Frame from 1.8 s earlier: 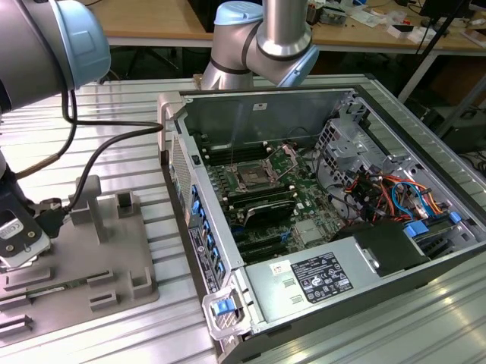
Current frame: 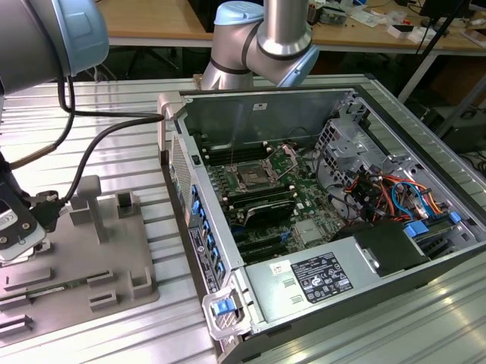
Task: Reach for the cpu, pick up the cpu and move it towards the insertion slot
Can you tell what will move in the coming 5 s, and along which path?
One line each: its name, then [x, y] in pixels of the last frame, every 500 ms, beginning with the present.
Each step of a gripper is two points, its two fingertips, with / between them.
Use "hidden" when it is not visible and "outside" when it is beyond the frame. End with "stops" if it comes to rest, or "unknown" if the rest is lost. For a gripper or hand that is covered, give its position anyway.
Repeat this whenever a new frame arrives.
silver square CPU: [15, 250] [13, 249] [12, 248] [12, 247] [11, 247] [10, 246] [9, 245] [9, 244] stops
gripper: [40, 248]/[4, 257] [40, 247]/[2, 256] [39, 246]/[1, 255] [38, 246]/[1, 254] [38, 245]/[0, 254] [37, 244]/outside [37, 243]/outside stops

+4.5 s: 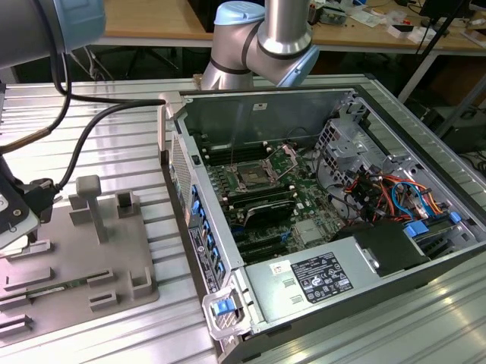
silver square CPU: [8, 242] [7, 241] [6, 240] [5, 239] [4, 239] [3, 237] [2, 236] [1, 235] stops
gripper: [35, 241]/outside [35, 241]/outside [34, 240]/outside [34, 239]/outside [33, 238]/outside [32, 237]/outside [31, 236]/outside [31, 235]/outside stops

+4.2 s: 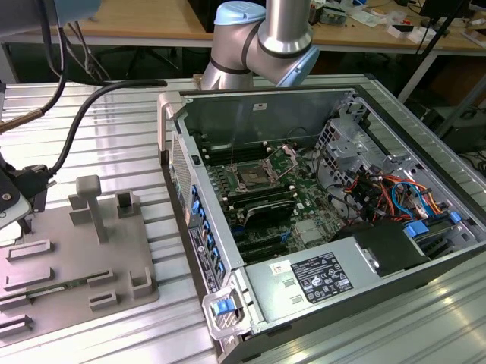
silver square CPU: [0, 233] [0, 232] [0, 232] [0, 231] [0, 229] [0, 227] [0, 226] [0, 224] [0, 223] stops
gripper: [29, 233]/outside [29, 233]/outside [29, 232]/outside [28, 231]/outside [26, 230]/outside [25, 228]/outside [24, 227]/outside [23, 225]/outside [22, 224]/outside stops

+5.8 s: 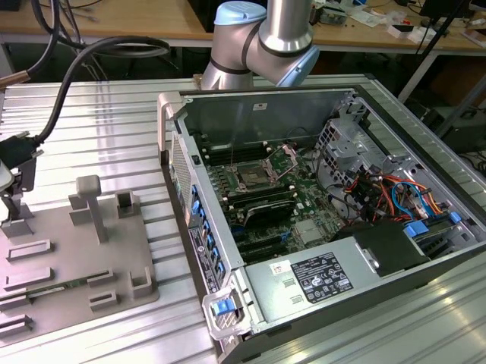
gripper: [18, 218]/outside [16, 215]/outside [14, 213]/outside [14, 212]/outside [14, 212]/outside [13, 211]/outside [11, 208]/outside [11, 208]/outside [11, 208]/outside stops

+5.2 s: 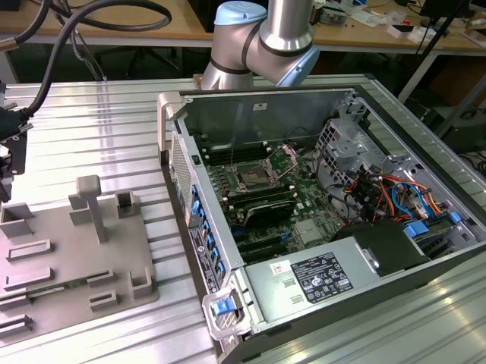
gripper: [8, 204]/outside [6, 202]/outside [5, 201]/outside [5, 201]/outside [9, 200]/outside [8, 198]/outside [5, 194]/outside [5, 193]/outside [9, 192]/outside [7, 182]/outside [21, 181]/outside

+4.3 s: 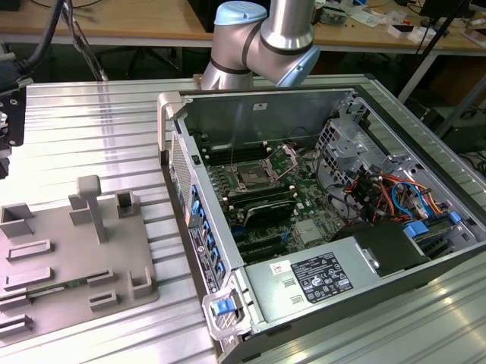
silver square CPU: hidden hidden hidden [3, 171] [10, 170] [9, 167] [11, 165] [18, 164] [26, 163] [35, 161] [46, 160]
gripper: [5, 185]/outside [16, 181]/outside [28, 180]/outside [35, 179]/outside [41, 178]/outside [41, 177]/outside [40, 173]/outside [47, 172]/outside [56, 171]/[7, 177] [63, 170]/[14, 176] [71, 169]/[24, 175]

